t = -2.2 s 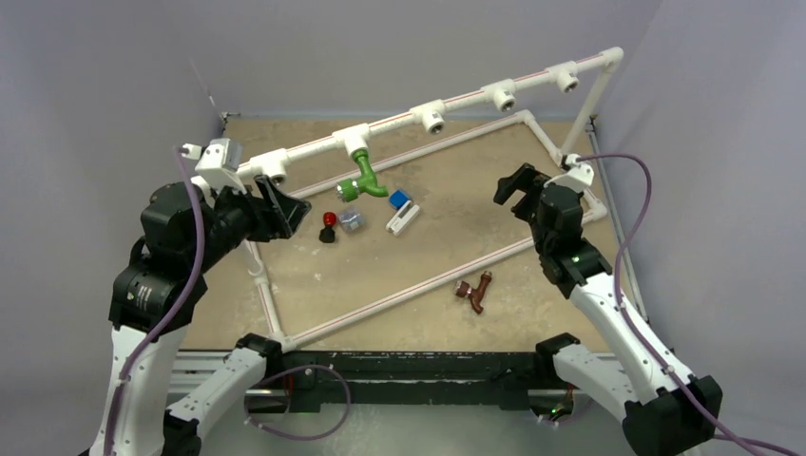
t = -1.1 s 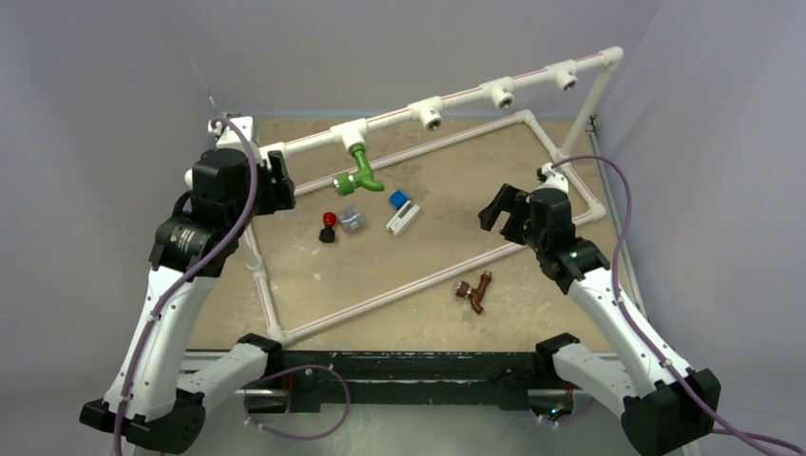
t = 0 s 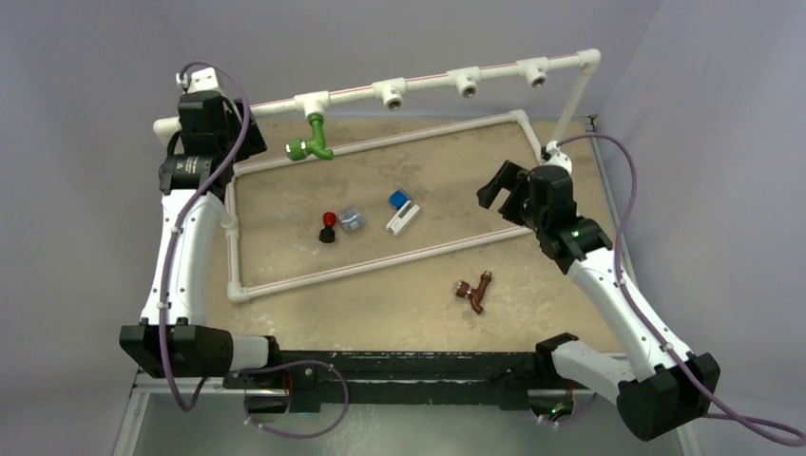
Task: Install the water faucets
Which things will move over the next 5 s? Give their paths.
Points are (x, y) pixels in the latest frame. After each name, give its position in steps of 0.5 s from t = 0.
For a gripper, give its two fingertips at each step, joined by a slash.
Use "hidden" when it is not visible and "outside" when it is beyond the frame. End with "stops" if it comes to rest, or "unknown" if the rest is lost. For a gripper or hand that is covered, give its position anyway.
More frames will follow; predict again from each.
white PVC pipe frame: (377, 175) (377, 175) (377, 175) (377, 175) (375, 174) (372, 175) (354, 180) (334, 187) stops
green faucet: (311, 142) (311, 142) (311, 142) (311, 142) (311, 142) (308, 144) (289, 153) (267, 162) stops
robot's left gripper: (224, 145)/(254, 135) (232, 132)/(261, 123) (243, 94)/(271, 89) (253, 80)/(280, 76) (254, 81)/(282, 78) (247, 87)/(276, 84) (231, 99)/(261, 93) (231, 104)/(261, 98) (234, 108)/(265, 101) (240, 104)/(270, 98) (268, 88)/(292, 91)
robot's right gripper: (481, 190)/(514, 205) (487, 121)/(516, 142) (495, 88)/(512, 117) (493, 64)/(499, 94) (488, 66)/(488, 73) (482, 66)/(482, 74) (460, 70)/(461, 78) (440, 76)/(441, 84) (416, 90)/(427, 113) (455, 114)/(476, 136) (469, 174)/(501, 192)

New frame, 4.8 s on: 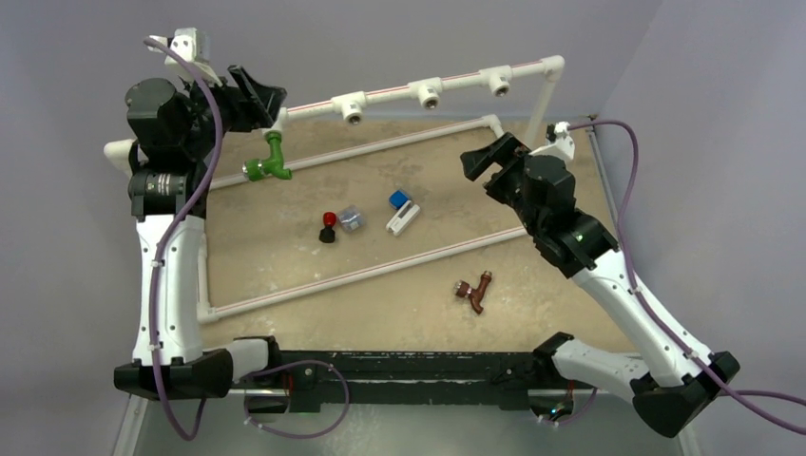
brown faucet with chrome cap: (475, 292) (475, 292) (475, 292) (475, 292) (472, 291) (459, 285) (434, 277) (405, 276) (391, 283) (391, 288) (390, 293)
robot's left gripper: (254, 89)/(282, 88) (339, 129)/(355, 137) (355, 196)/(367, 202) (361, 243)/(373, 247) (361, 261)/(373, 263) (357, 266)/(370, 267) (358, 268)/(372, 267) (366, 275)/(377, 271) (369, 275)/(379, 270) (366, 281)/(375, 275) (367, 282)/(375, 277)
robot's right gripper: (466, 153)/(495, 172) (473, 213)/(503, 227) (476, 249)/(500, 261) (481, 275)/(498, 284) (476, 284)/(485, 288) (470, 284)/(473, 285) (431, 264)/(435, 264) (395, 267)/(397, 264) (375, 274)/(375, 270) (375, 279)/(375, 274) (373, 285)/(374, 280)

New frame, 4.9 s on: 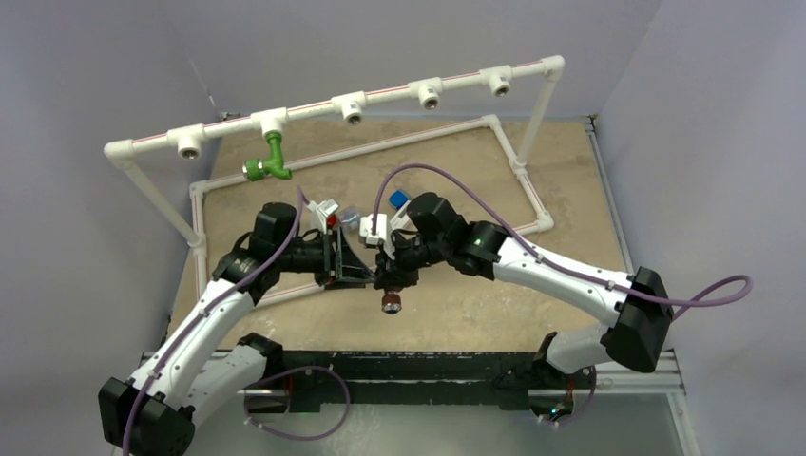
robot's left gripper: (367, 282)/(375, 276) (371, 281)/(373, 280) (372, 286)/(375, 283) (373, 285)/(374, 281) (369, 282)/(369, 276) (366, 278)/(364, 271) (364, 276)/(361, 270) (363, 275)/(360, 269) (363, 277)/(360, 270) (366, 281)/(358, 262) (364, 274)/(364, 262)
robot's right gripper: (374, 283)/(374, 278) (373, 289)/(373, 284) (371, 291)/(372, 267) (392, 289)/(394, 258) (408, 292)/(408, 260) (401, 290)/(400, 257) (399, 289)/(398, 265) (393, 282)/(393, 273) stops

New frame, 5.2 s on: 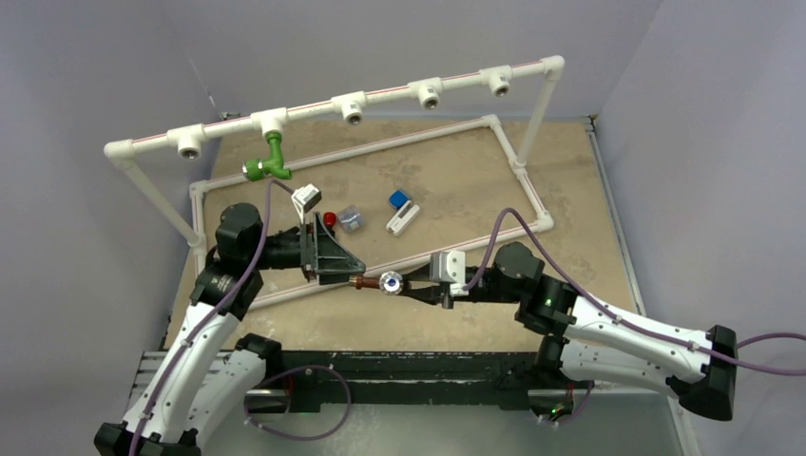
brown faucet with chrome cap: (384, 283) (377, 286) (368, 290) (369, 286) (370, 287) (370, 285) (369, 276) (369, 273) (370, 271) (371, 270) (375, 264)
robot's left gripper: (363, 274)/(364, 266) (358, 287)/(357, 288) (355, 294)/(354, 298) (354, 295)/(353, 300) (354, 295)/(353, 298) (354, 292)/(354, 296) (355, 285)/(354, 287) (356, 283)/(355, 285) (356, 282)/(356, 284) (357, 280)/(356, 282) (358, 273)/(359, 274)
robot's right gripper: (391, 287)/(392, 281) (380, 297)/(381, 291) (368, 304)/(368, 299) (372, 300)/(372, 296) (374, 301)/(374, 291) (389, 306)/(387, 283) (377, 296)/(377, 278) (376, 289)/(376, 274) (376, 285)/(376, 276) (376, 280)/(376, 279) (378, 275)/(379, 271)

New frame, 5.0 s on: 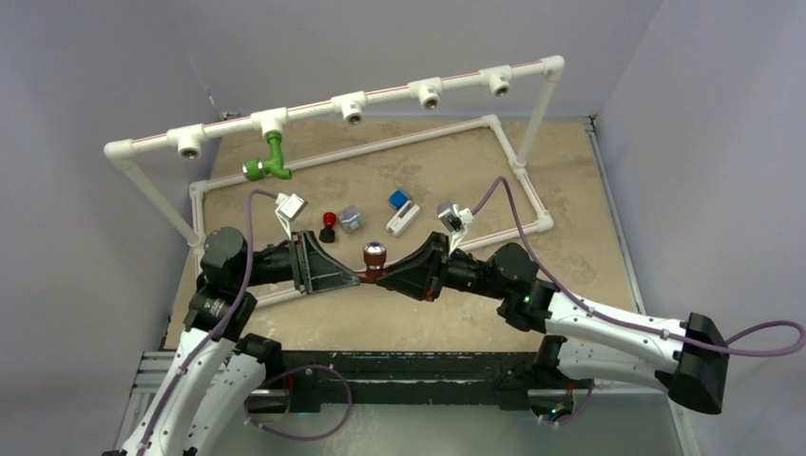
brown faucet with chrome cap: (373, 267) (401, 233) (446, 197) (497, 161) (522, 131) (515, 114) (524, 108) (516, 116) (518, 110) (512, 111) (509, 110)
robot's left gripper: (359, 275)/(358, 277) (356, 245)/(359, 250) (367, 165)/(372, 170) (390, 88)/(397, 91) (405, 37)/(414, 38) (402, 52)/(410, 53) (394, 55)/(401, 56) stops
robot's right gripper: (378, 276)/(378, 273) (403, 247)/(405, 243) (453, 201)/(458, 199) (499, 176)/(506, 175) (520, 149)/(527, 149) (514, 125)/(520, 124) (526, 118)/(532, 118) (517, 128)/(523, 126) (518, 123)/(524, 121) stops

